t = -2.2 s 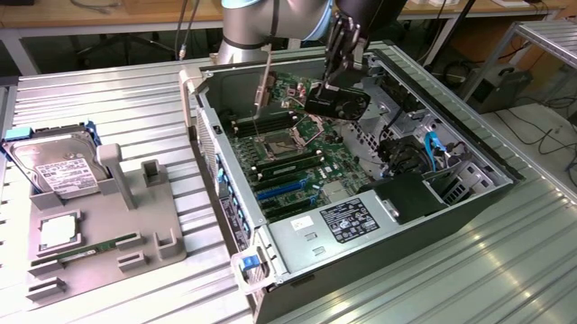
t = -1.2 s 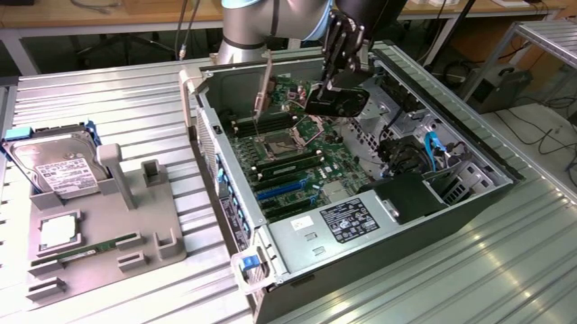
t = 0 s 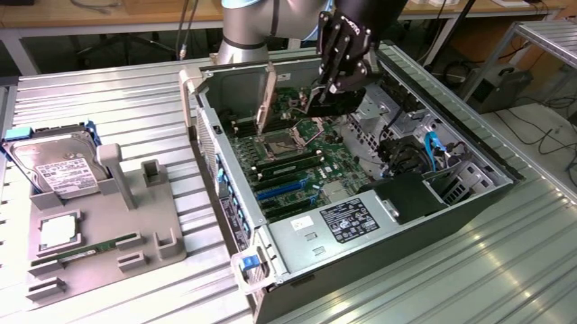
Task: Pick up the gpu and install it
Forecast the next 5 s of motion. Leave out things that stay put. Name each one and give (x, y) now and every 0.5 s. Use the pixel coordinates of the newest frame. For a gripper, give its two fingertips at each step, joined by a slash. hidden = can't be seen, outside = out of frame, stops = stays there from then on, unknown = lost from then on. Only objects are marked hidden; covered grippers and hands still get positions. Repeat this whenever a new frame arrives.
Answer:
graphics card with black fan: (313, 102) (313, 106) (312, 112) (309, 118) (306, 125) (303, 131) (298, 145) (291, 164) (284, 179) (281, 180) (280, 181)
gripper: (322, 93)/(326, 101) (321, 95)/(327, 103) (325, 103)/(330, 111) (321, 110)/(326, 118) (315, 116)/(320, 124) (309, 123)/(314, 131) (308, 128)/(312, 136) (299, 154)/(303, 162) (290, 169)/(294, 177) (285, 173)/(289, 181) (285, 174)/(289, 182)

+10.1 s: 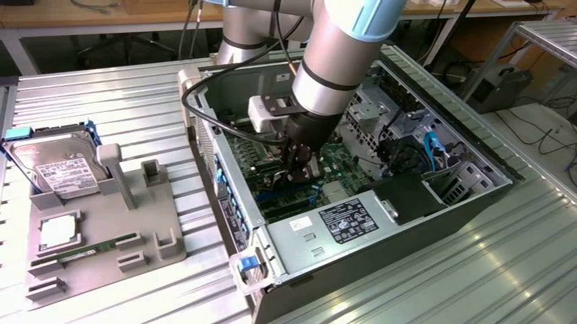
gripper: (282, 176)/(285, 183) (282, 176)/(285, 184) (282, 176)/(285, 184) (282, 177)/(285, 184) (282, 176)/(285, 185) (281, 169)/(288, 183) (283, 160)/(290, 174) (281, 163)/(284, 171) (281, 169)/(281, 169) stops

